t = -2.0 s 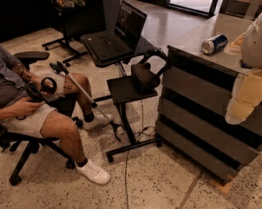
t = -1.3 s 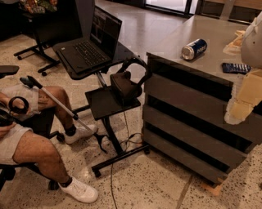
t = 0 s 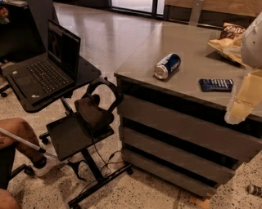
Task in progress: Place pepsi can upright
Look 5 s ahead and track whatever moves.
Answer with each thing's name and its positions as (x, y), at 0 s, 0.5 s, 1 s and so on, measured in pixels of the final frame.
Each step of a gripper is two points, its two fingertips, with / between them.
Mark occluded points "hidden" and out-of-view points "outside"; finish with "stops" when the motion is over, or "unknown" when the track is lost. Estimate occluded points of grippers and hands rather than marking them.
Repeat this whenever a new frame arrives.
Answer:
blue pepsi can: (167, 66) (131, 68) (104, 80) (75, 93) (70, 107) (82, 108) (93, 109) (100, 110) stops
robot gripper: (231, 122)/(224, 51) (231, 122)/(224, 51) (232, 122)/(224, 51) (232, 122)/(224, 51) (231, 122)/(224, 51) (231, 122)/(224, 51) (231, 122)/(224, 51) (230, 121)/(224, 51) (224, 120)/(222, 52) (193, 113)/(204, 57) (155, 96)/(183, 58)

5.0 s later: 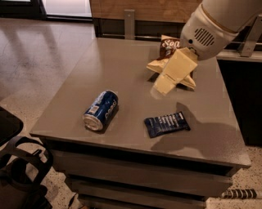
robot gripper: (155, 96)/(183, 58) (134, 99)/(180, 73) (119, 100)/(175, 81) (106, 99)/(170, 86) (95, 96)/(167, 89) (95, 94)/(167, 92) (90, 96)/(162, 97) (81, 99)/(153, 101) (75, 99)/(146, 100) (80, 92)/(148, 97) (83, 92)/(150, 100)

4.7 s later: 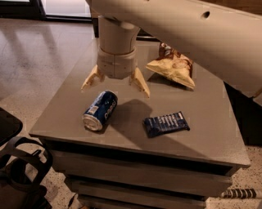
blue pepsi can: (100, 110) (100, 110) (100, 110) (100, 110) (100, 110) (100, 110) (104, 111) (108, 112) (109, 112) (118, 102) (126, 91)
robot gripper: (82, 91)/(149, 98) (84, 93)/(151, 102) (83, 96)/(148, 105) (80, 98)/(144, 108) (77, 101)/(140, 112) (82, 103)/(138, 115) (90, 106)/(130, 115) (96, 108)/(124, 115) (97, 108)/(124, 115) (106, 97)/(132, 104) (115, 86)/(140, 93)

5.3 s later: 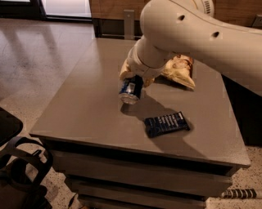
blue pepsi can: (132, 84) (139, 71) (146, 58) (150, 49) (151, 46) (151, 42) (152, 41) (152, 43) (149, 51) (139, 60) (129, 69)
robot gripper: (121, 78)/(145, 86) (127, 66)/(148, 72) (134, 53)/(151, 58) (139, 43)/(153, 47) (139, 40)/(152, 43) (140, 37)/(152, 39) (141, 37)/(152, 36) (141, 41)/(152, 36) (138, 52)/(150, 42) (127, 61)/(140, 49) (116, 71)/(130, 58)

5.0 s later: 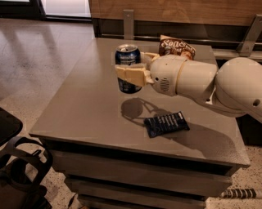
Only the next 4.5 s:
blue pepsi can: (129, 69) (123, 71) (110, 78) (102, 83) (99, 85) (97, 88) (95, 93) (94, 96) stops
robot gripper: (116, 71)/(130, 58) (111, 73)/(125, 60) (99, 81)/(113, 67) (91, 87)/(105, 72) (88, 90)/(102, 74) (85, 94)/(99, 76) (83, 97)/(97, 80) (81, 100)/(95, 83) stops

